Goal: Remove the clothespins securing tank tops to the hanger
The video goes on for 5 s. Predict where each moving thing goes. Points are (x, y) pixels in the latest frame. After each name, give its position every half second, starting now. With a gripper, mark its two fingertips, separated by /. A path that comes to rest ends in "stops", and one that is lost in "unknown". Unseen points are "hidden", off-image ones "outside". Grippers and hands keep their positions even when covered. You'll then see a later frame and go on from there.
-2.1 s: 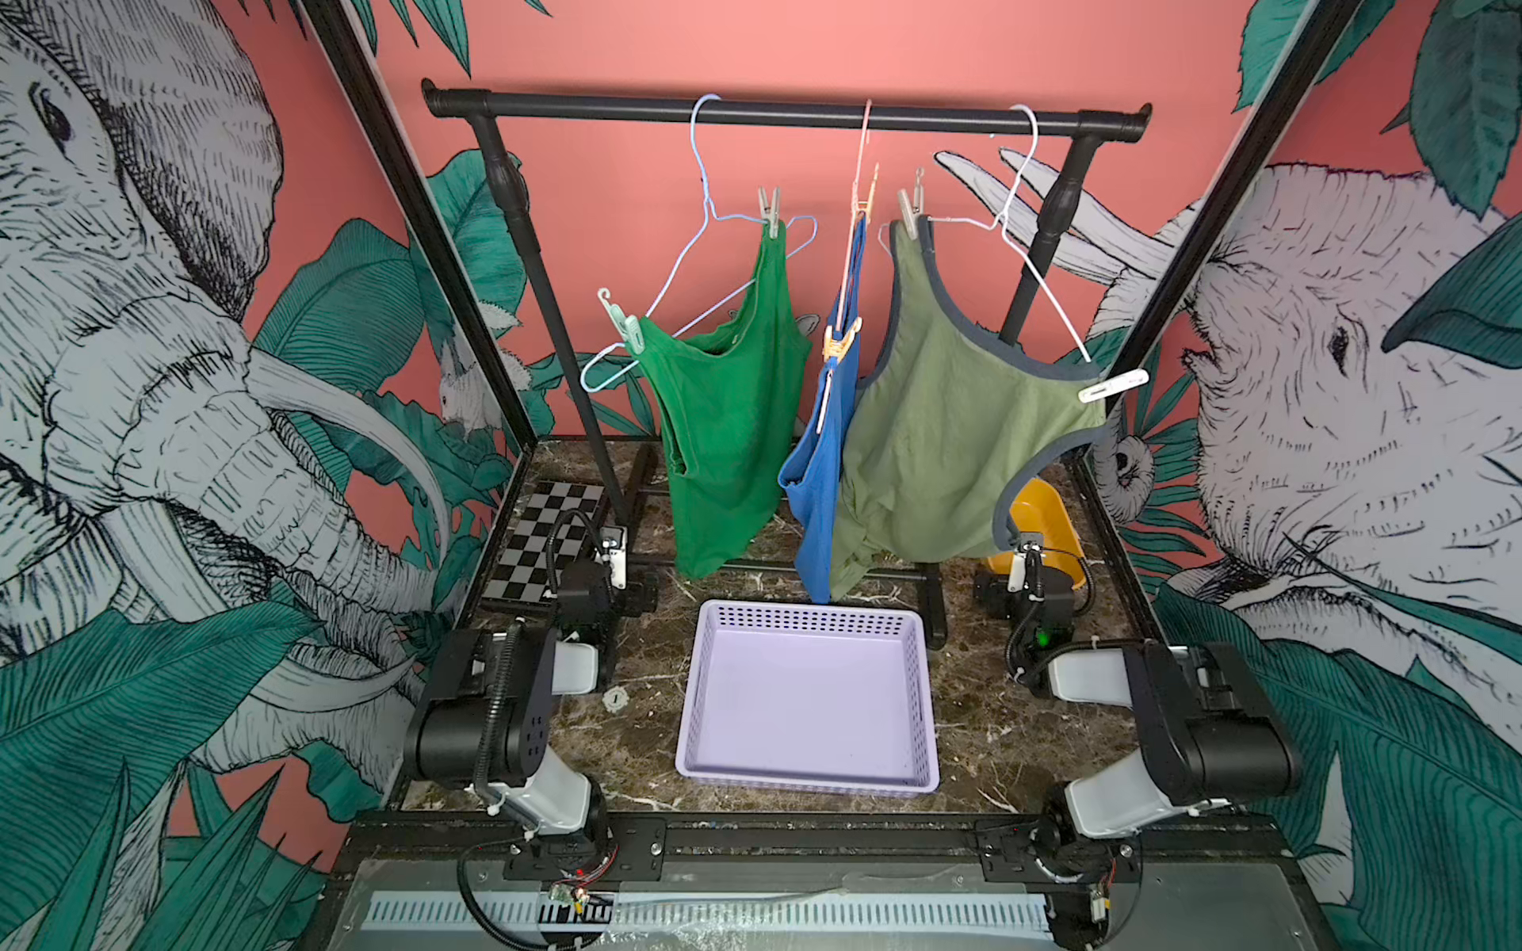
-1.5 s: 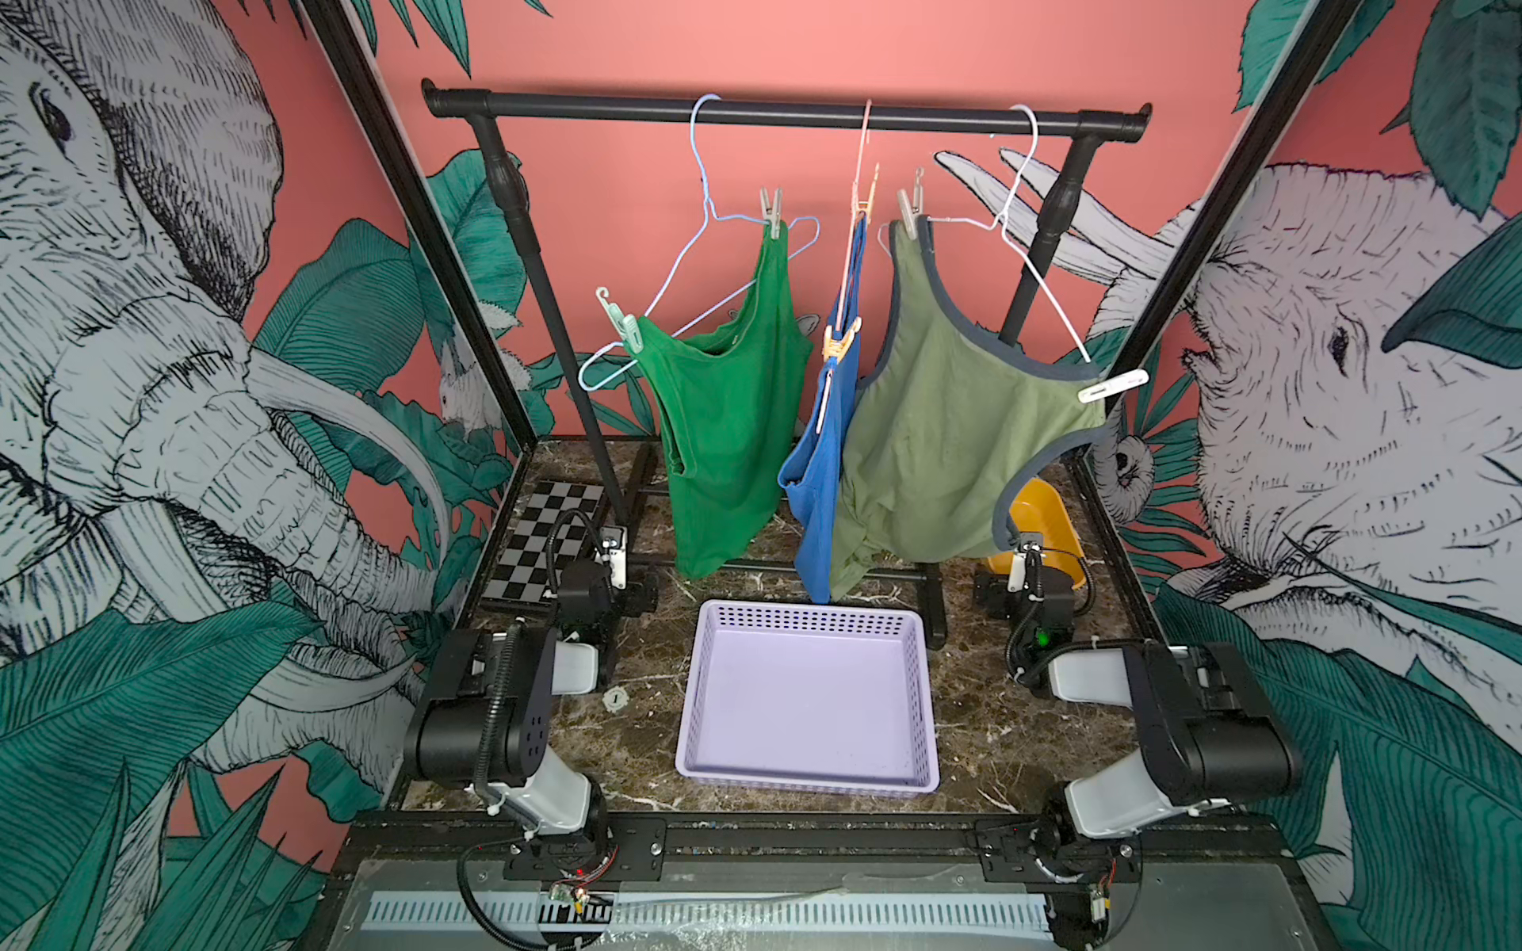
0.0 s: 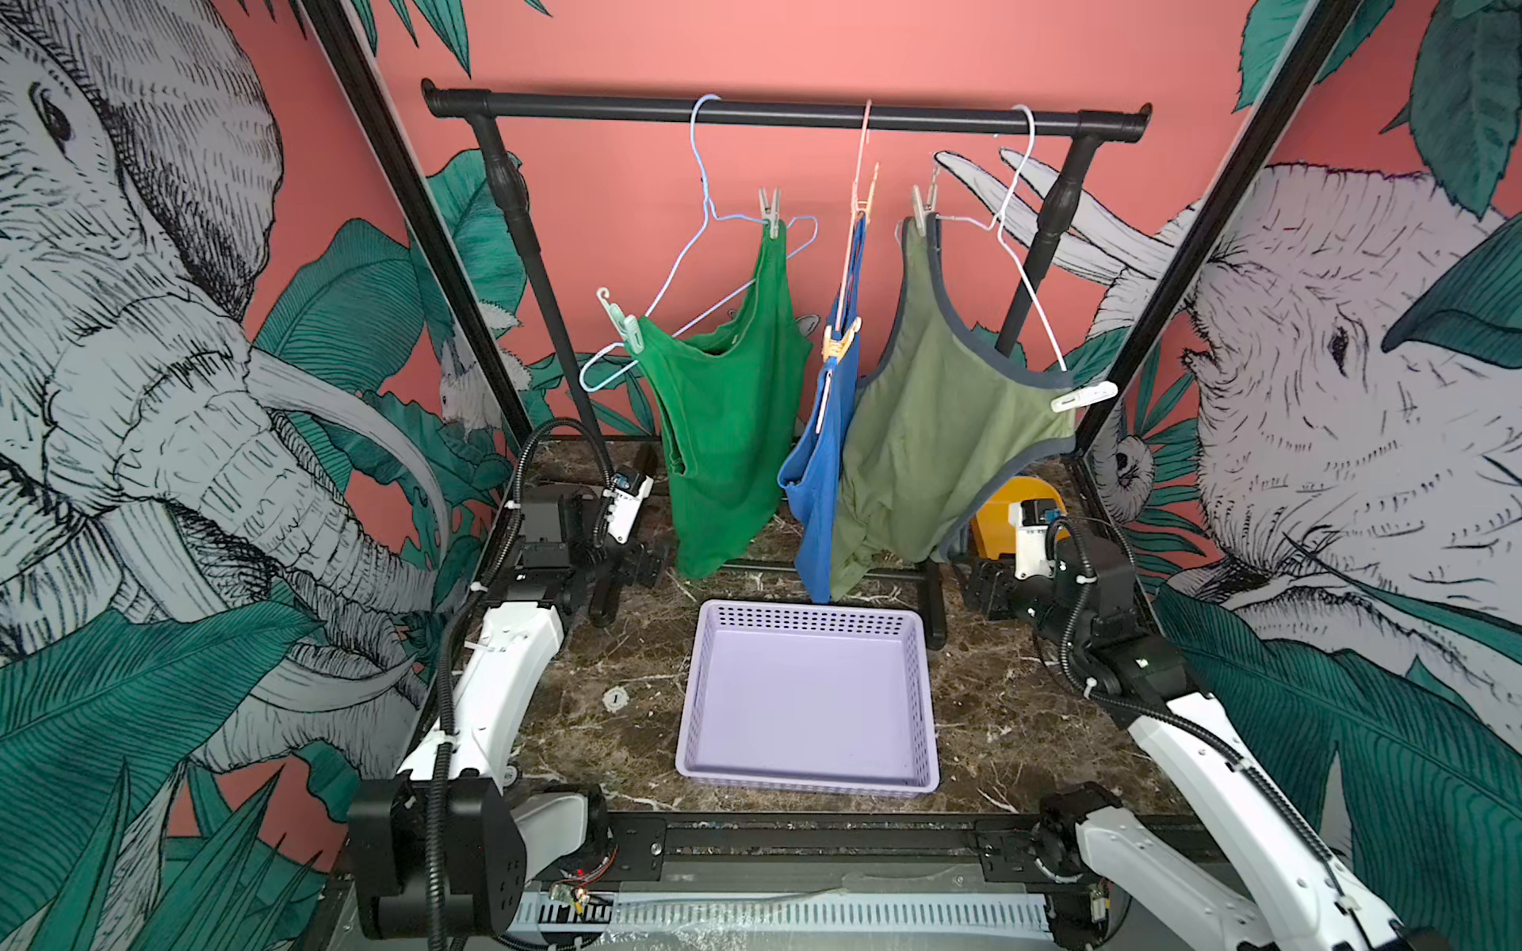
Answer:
left gripper: (628, 552)/(668, 554) (640, 583)/(672, 568) (642, 582)/(669, 559) (647, 584)/(673, 559) (653, 587)/(679, 560) (660, 584)/(686, 556) (666, 583)/(692, 555) (667, 588)/(693, 560) stops
right gripper: (951, 561)/(970, 594) (872, 597)/(907, 588) (887, 393)/(925, 399) (933, 302)/(958, 323) (966, 269)/(979, 299) (957, 280)/(975, 305) (1020, 251)/(1041, 273) (989, 264)/(1009, 281) (979, 265)/(1002, 275) (988, 268)/(1003, 270) (994, 259)/(1004, 261)

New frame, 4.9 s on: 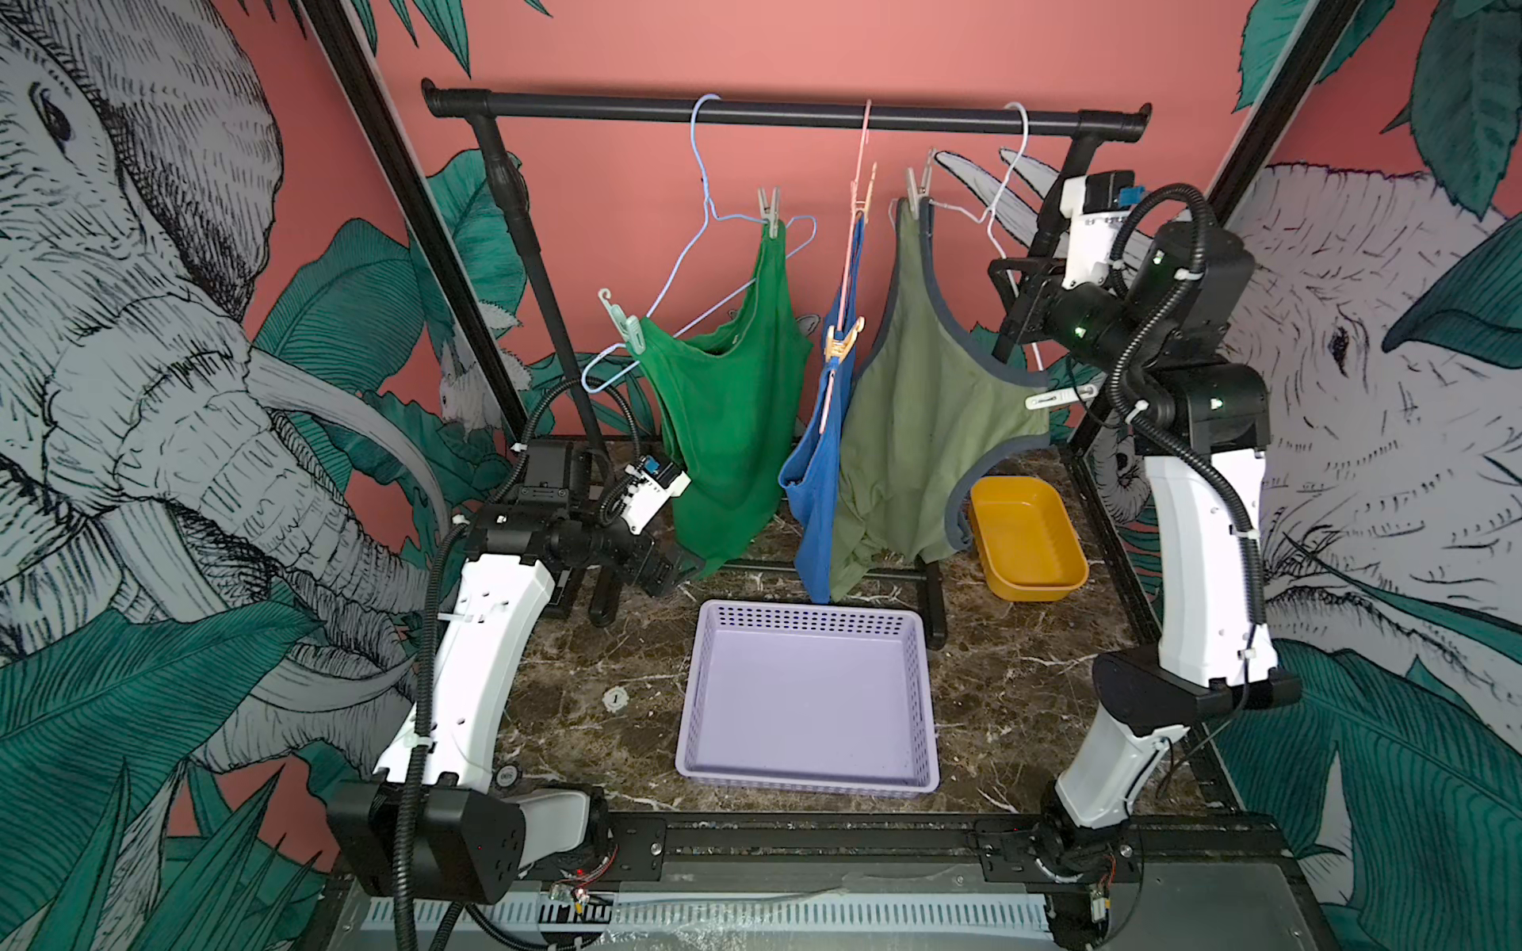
white wire hanger: (989, 247) (1004, 223) (1034, 222) (1029, 241) (1034, 270) (1089, 251) (1178, 218) (1236, 221) (1201, 241) (1162, 243) (968, 326)
olive green tank top: (925, 426) (930, 404) (948, 396) (946, 414) (957, 434) (978, 428) (1005, 408) (1016, 415) (975, 444) (925, 449) (868, 542)
white clothespin: (1061, 397) (1074, 389) (1109, 407) (1117, 422) (1147, 452) (1201, 476) (1266, 505) (1321, 551) (1316, 557) (1292, 542) (1151, 504)
pale gray clothespin: (918, 190) (932, 151) (949, 133) (937, 158) (936, 187) (972, 135) (1039, 57) (1068, 25) (1003, 39) (958, 61) (799, 245)
left gripper: (678, 590)/(704, 561) (678, 589)/(704, 560) (680, 584)/(706, 556) (680, 582)/(707, 553) (680, 578)/(709, 549) (679, 580)/(708, 551) (676, 586)/(705, 559) (663, 609)/(692, 579) (639, 648)/(666, 611) (619, 665)/(653, 636) (587, 623)/(637, 666)
right gripper: (992, 264)/(1001, 266) (1009, 241)/(1019, 243) (1041, 239)/(1051, 241) (1040, 259)/(1049, 261) (1052, 289)/(1062, 289) (1107, 280)/(1120, 279) (1196, 270)/(1212, 266) (1263, 292)/(1283, 285) (1242, 310)/(1264, 302) (1215, 313)/(1235, 305) (1013, 359)/(1025, 354)

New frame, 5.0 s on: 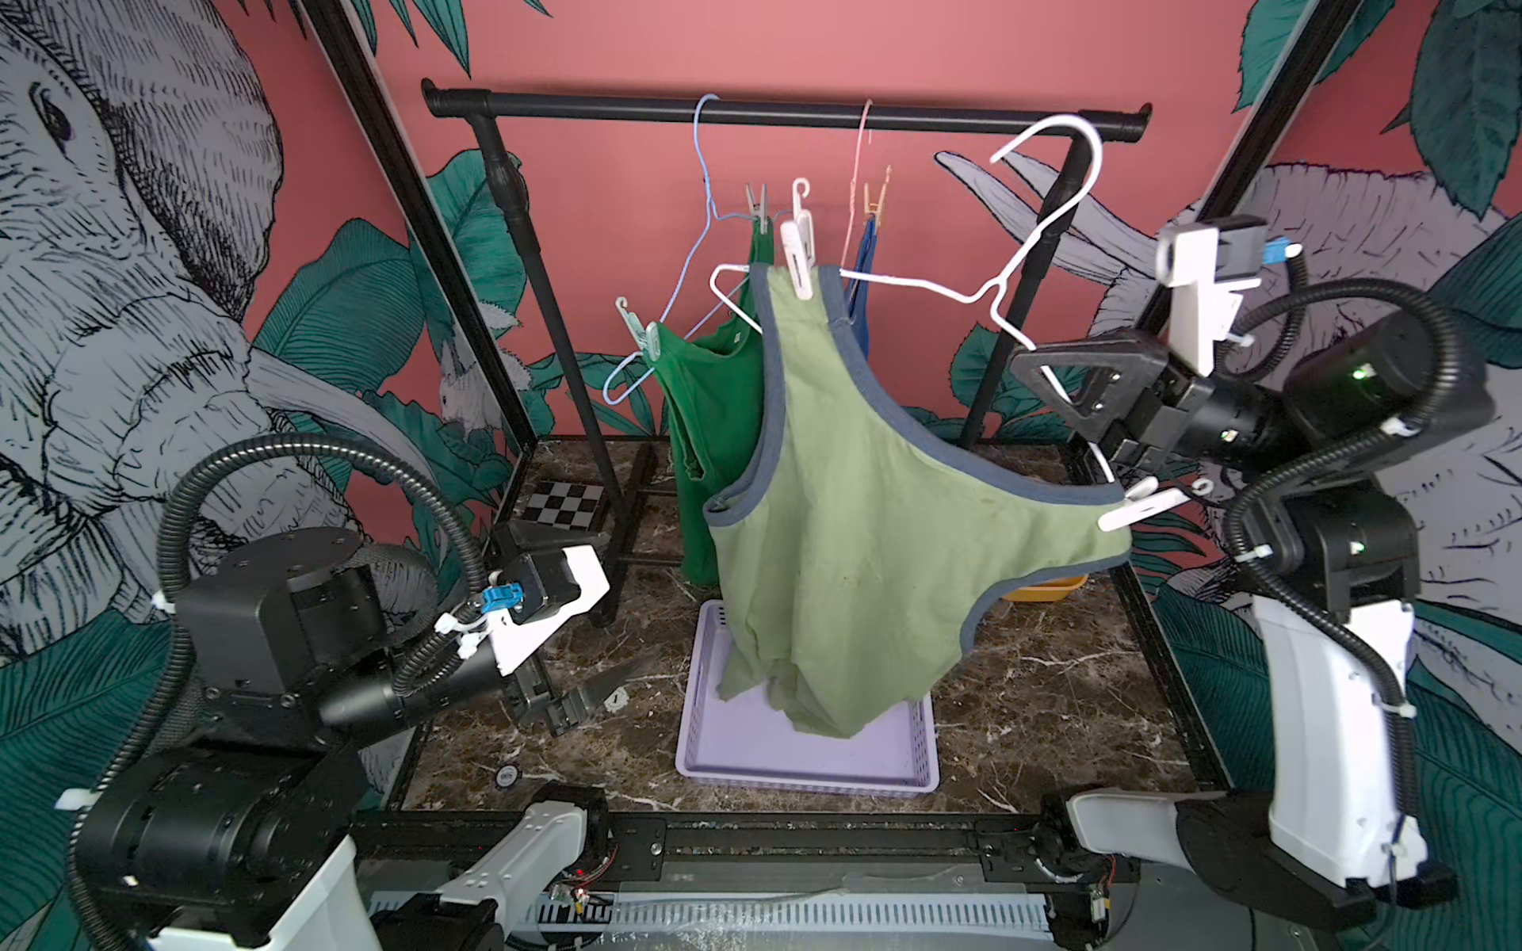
white wire hanger: (968, 326) (868, 435) (773, 480) (733, 477) (718, 475) (723, 483) (725, 506) (733, 492) stops
olive green tank top: (868, 542) (842, 585) (804, 611) (778, 608) (763, 606) (766, 609) (759, 618) (768, 616) stops
white clothespin: (1151, 504) (1058, 540) (963, 544) (925, 532) (908, 523) (913, 523) (904, 556) (923, 554) stops
pale gray clothespin: (799, 245) (716, 390) (635, 454) (594, 473) (578, 480) (583, 487) (583, 509) (594, 495) stops
left gripper: (587, 623)/(637, 666) (637, 416)/(678, 499) (673, 378)/(711, 456) (702, 401)/(724, 446) (728, 428)/(730, 440) (735, 440)/(735, 449) (735, 468)/(735, 475) (747, 454)/(747, 464) stops
right gripper: (1013, 359)/(1025, 354) (904, 452)/(913, 445) (808, 490)/(813, 485) (769, 482)/(773, 475) (754, 478)/(759, 471) (756, 473)/(766, 433) (935, 504)/(947, 466) (942, 547)/(944, 514) (936, 543)/(934, 512) (927, 541)/(928, 522) (926, 535)/(928, 525)

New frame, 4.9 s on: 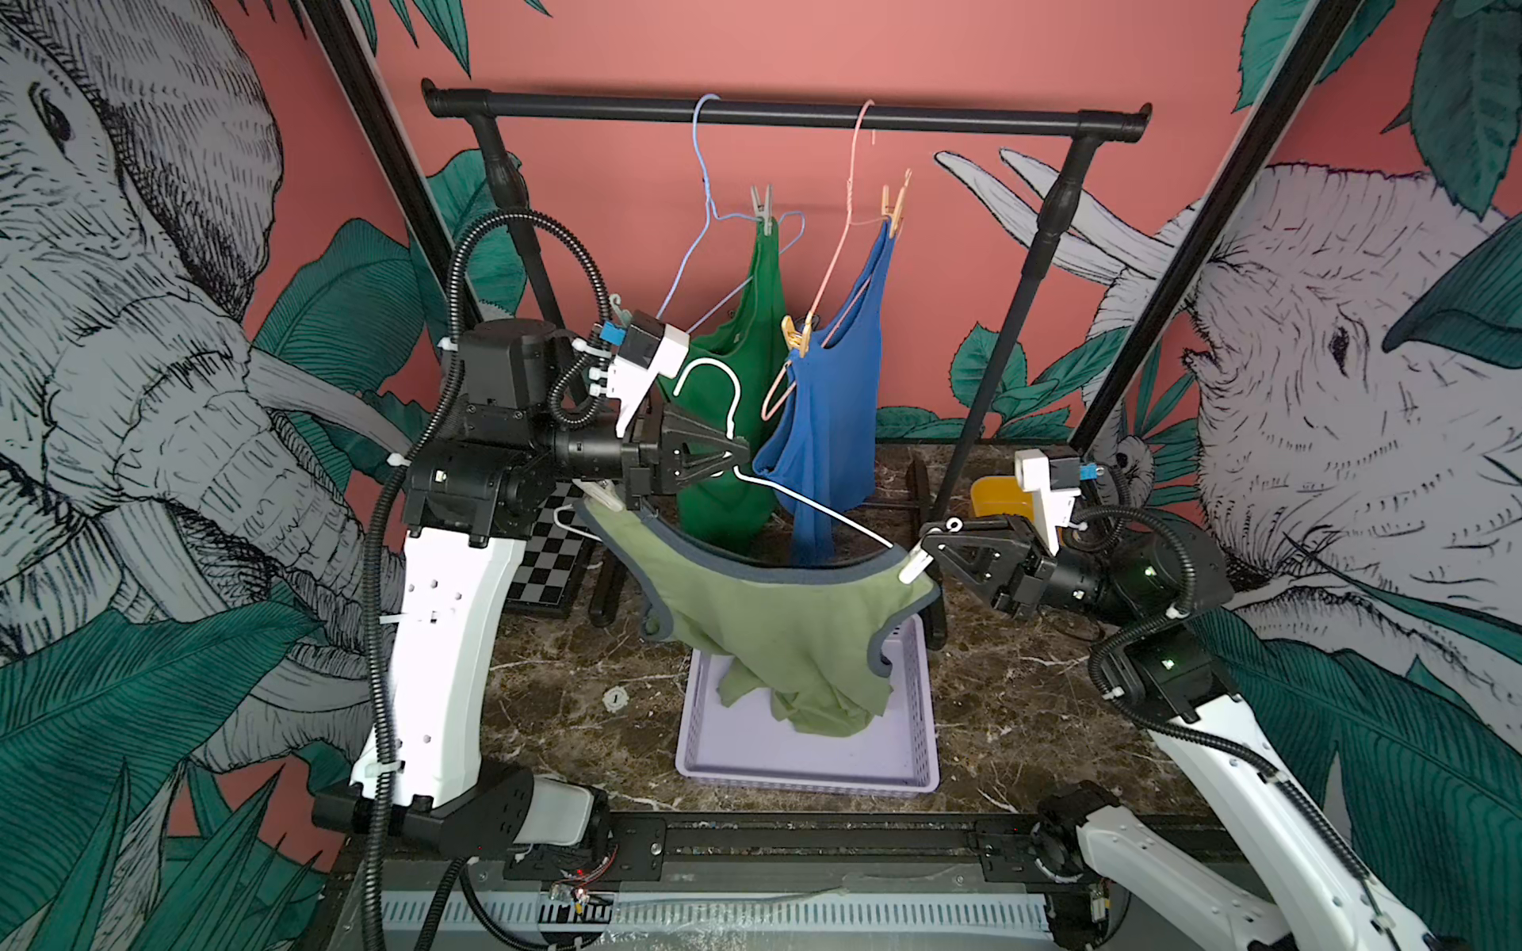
white wire hanger: (735, 487) (737, 490) (735, 497) (739, 506) (735, 511) (739, 509) (742, 509) (744, 509) (748, 515) stops
white clothespin: (925, 554) (930, 540) (958, 497) (1032, 537) (1026, 551) (1018, 572) (1015, 571) (1013, 568) hidden hidden hidden
pale gray clothespin: (599, 487) (602, 490) (597, 497) (601, 506) (597, 513) (601, 511) (604, 510) (606, 509) (612, 519) stops
left gripper: (749, 447)/(749, 456) (752, 452)/(752, 461) (749, 459)/(749, 468) (754, 470)/(754, 480) (749, 477)/(749, 487) (754, 473)/(754, 483) (756, 473)/(756, 483) (759, 473)/(759, 483) (761, 481)/(761, 491) (761, 485)/(761, 494) (744, 462)/(757, 504)
right gripper: (925, 537)/(928, 528) (930, 525)/(932, 516) (961, 495)/(966, 485) (1026, 539)/(1030, 530) (1014, 540)/(1021, 535) (1002, 557)/(1018, 542) (970, 527)/(981, 502) (937, 492)/(942, 459) (806, 534)/(815, 496) (771, 531)/(776, 515) (770, 530)/(775, 522)

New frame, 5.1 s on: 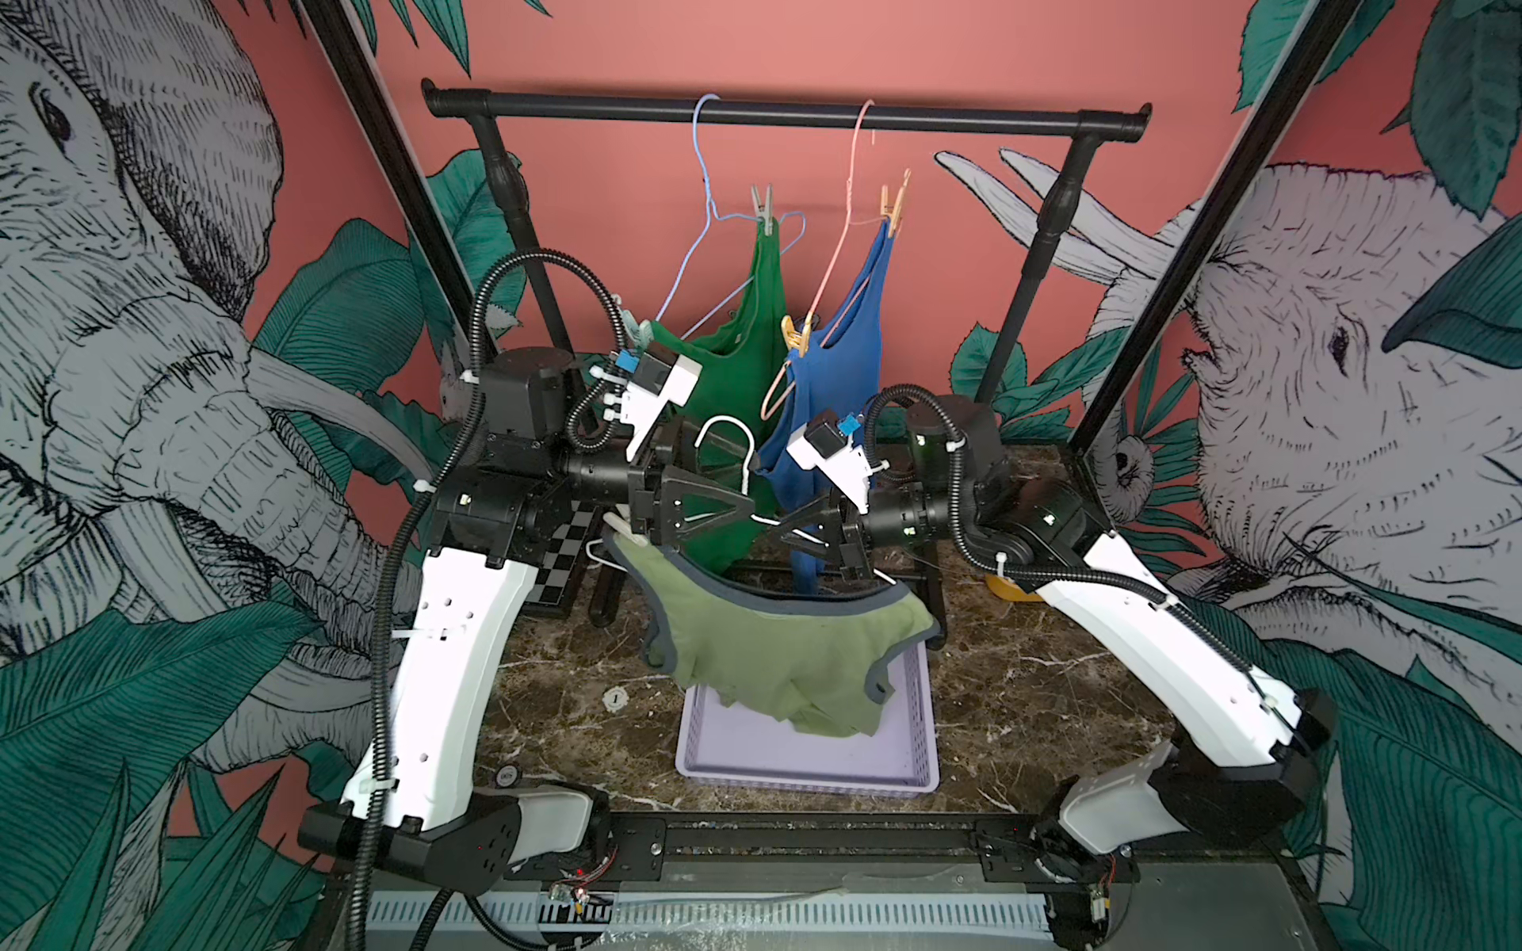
white wire hanger: (754, 528) (822, 512) (829, 521) (820, 504) (811, 502) (811, 502) (807, 509) (799, 568) (801, 623) (799, 659) (799, 663)
olive green tank top: (787, 640) (815, 631) (821, 635) (821, 625) (815, 623) (814, 623) (811, 628) (813, 668) (812, 683) stops
pale gray clothespin: (618, 521) (688, 473) (685, 490) (666, 480) (658, 479) (655, 486) (656, 482) (656, 468) (669, 475) (689, 479) (707, 479)
left gripper: (740, 456)/(756, 506) (693, 414)/(696, 484) (667, 438)/(674, 502) (662, 455)/(678, 510) (664, 468)/(677, 505) (669, 480)/(676, 497) (668, 477)/(673, 487) (668, 461)/(671, 471) (683, 464)/(684, 474) (702, 468)/(702, 477) (719, 465)/(719, 474)
right gripper: (770, 530)/(775, 523) (841, 524)/(846, 516) (854, 531)/(859, 524) (844, 515)/(849, 508) (832, 514)/(837, 506) (832, 514)/(837, 506) (828, 519)/(833, 512) (818, 571)/(823, 563) (821, 622)/(826, 615) (817, 628)/(828, 605) (801, 564)/(818, 527)

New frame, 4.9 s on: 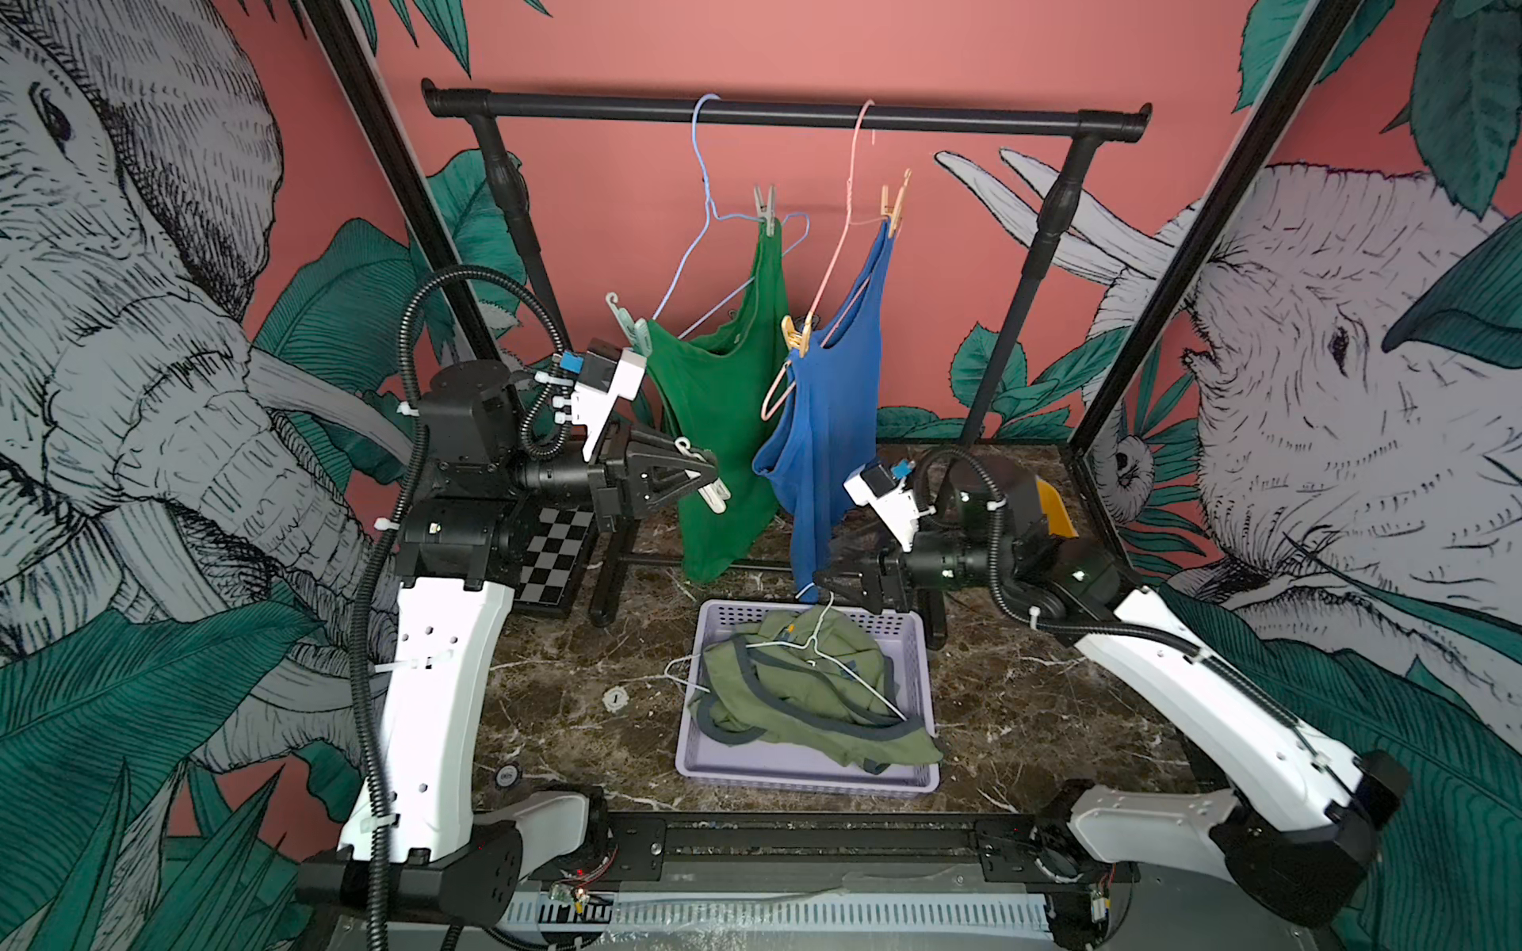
pale gray clothespin: (706, 480) (709, 476) (711, 478) (713, 478) (741, 485) (769, 492) (812, 503) (920, 521) (1005, 541) (1029, 552) (1025, 554)
left gripper: (718, 466)/(718, 475) (721, 462)/(721, 472) (723, 466)/(723, 475) (725, 465)/(725, 475) (720, 446)/(724, 475) (715, 427)/(724, 474) (711, 411)/(723, 474) (714, 413)/(725, 474) (719, 423)/(729, 479) (723, 439)/(733, 489) (725, 456)/(733, 504)
right gripper: (811, 580)/(830, 547) (759, 514)/(773, 465) (709, 504)/(732, 463) (704, 505)/(720, 481) (733, 516)/(746, 497) (763, 526)/(771, 513) (807, 542)/(812, 533) (908, 557)/(914, 548) (991, 560)/(998, 551) (1017, 554)/(1025, 543) (1008, 554)/(1030, 525)

